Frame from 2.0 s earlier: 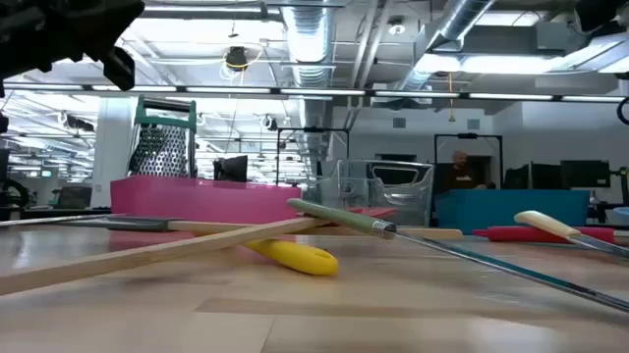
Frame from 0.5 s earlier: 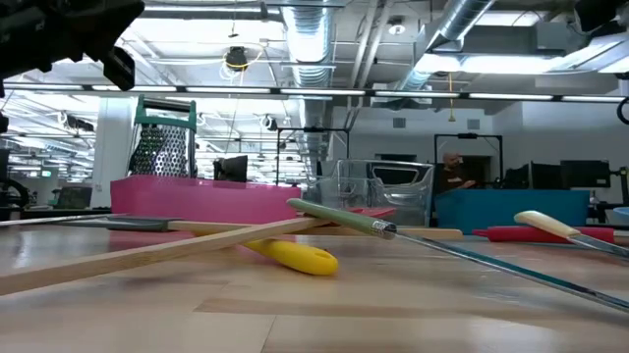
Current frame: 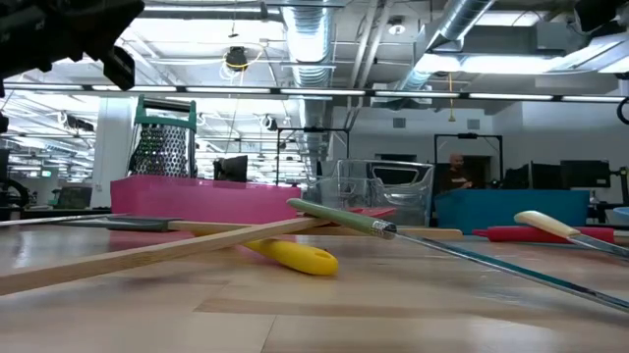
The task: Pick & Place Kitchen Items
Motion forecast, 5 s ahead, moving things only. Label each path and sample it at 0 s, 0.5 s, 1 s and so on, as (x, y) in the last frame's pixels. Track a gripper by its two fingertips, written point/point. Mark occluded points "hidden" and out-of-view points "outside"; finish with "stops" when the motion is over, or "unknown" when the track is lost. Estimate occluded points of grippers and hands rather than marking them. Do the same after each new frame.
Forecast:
robot's left gripper: (141, 5)/(140, 5) outside outside outside outside outside outside stops
robot's right gripper: outside outside outside outside outside outside outside/(499, 6) (583, 72)/(616, 77) (542, 134)/(587, 131) (543, 203)/(594, 200) (541, 239)/(596, 239)

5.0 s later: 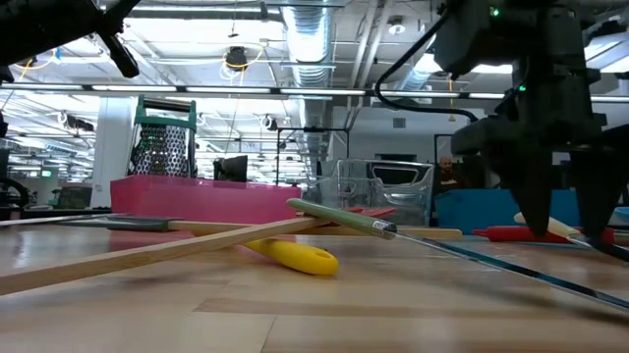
cream-handled metal utensil: (582, 236) (582, 236) (557, 216) (532, 195) (492, 164) (431, 117) (400, 100) (370, 105) (358, 148) (359, 173) (356, 179)
robot's right gripper: (541, 239)/(596, 239) (542, 255)/(588, 257) (564, 257)/(578, 257) (534, 241)/(546, 242) (486, 142)/(497, 147) (407, 97)/(413, 103) (393, 107)/(397, 113) (360, 101)/(363, 105) (348, 152)/(352, 154) (351, 177)/(355, 179) (351, 183)/(355, 183)

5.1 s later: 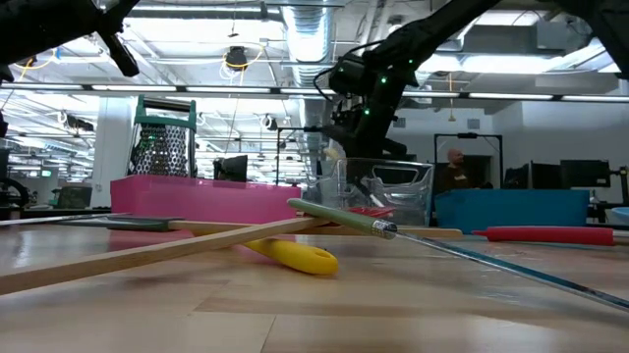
cream-handled metal utensil: (355, 179) (355, 179) (355, 190) (357, 200) (358, 206) stops
light blue spoon: (625, 215) (625, 215) (625, 215) (625, 215) (625, 215) (625, 215) (625, 215) (625, 215) (625, 215) (623, 216) (602, 200)
robot's right gripper: (349, 184)/(353, 185) (348, 186)/(352, 186) (348, 190)/(352, 190) (354, 210)/(359, 209) (350, 207)/(361, 207) (367, 122)/(385, 129) (450, 78)/(476, 84) (601, 96)/outside outside outside outside

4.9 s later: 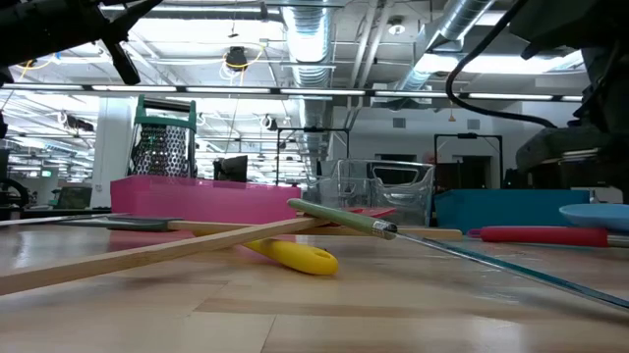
light blue spoon: (614, 219) (553, 126) (491, 33) (467, 12) (454, 9) (452, 30) (467, 87) (473, 126) (471, 154) (470, 181) (470, 198)
robot's right gripper: outside (590, 150)/(606, 155) (474, 38)/(480, 46) outside outside (396, 27)/(398, 34) (447, 112)/(452, 115) (477, 138)/(482, 138) (486, 176)/(491, 175) (488, 195)/(493, 194) (492, 211)/(496, 209)

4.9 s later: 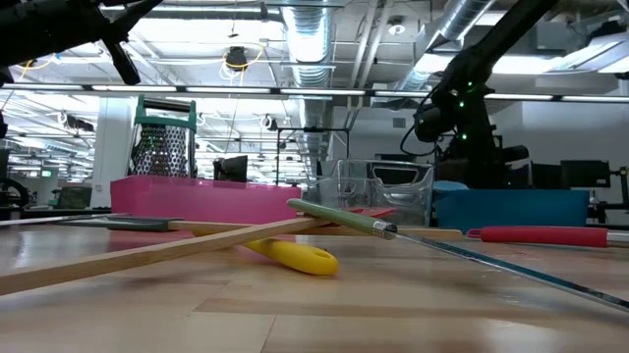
red slotted spatula: (612, 238) (612, 238) (612, 238) (612, 238) (612, 238) (612, 238) (612, 238) (612, 238) (598, 226) (558, 141) (503, 37)
robot's right gripper: (491, 207)/(495, 206) (495, 212)/(500, 210) (497, 212)/(507, 209) (479, 161)/(500, 163) (528, 108)/(552, 116) (584, 150)/(594, 155) outside outside outside (531, 142)/(535, 149) (433, 30)/(435, 42)

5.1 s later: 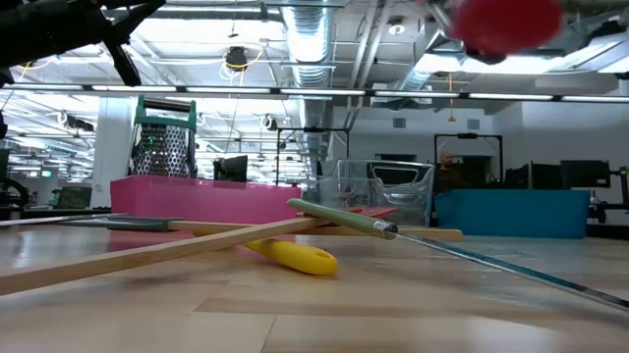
red slotted spatula: (485, 17) hidden hidden hidden hidden hidden (427, 12) (450, 53) (473, 94) (486, 122) (490, 148)
robot's right gripper: (424, 5)/(425, 18) outside outside outside outside outside outside (445, 42)/(450, 45) (462, 82)/(468, 84) (470, 110)/(476, 110) (470, 138)/(475, 137)

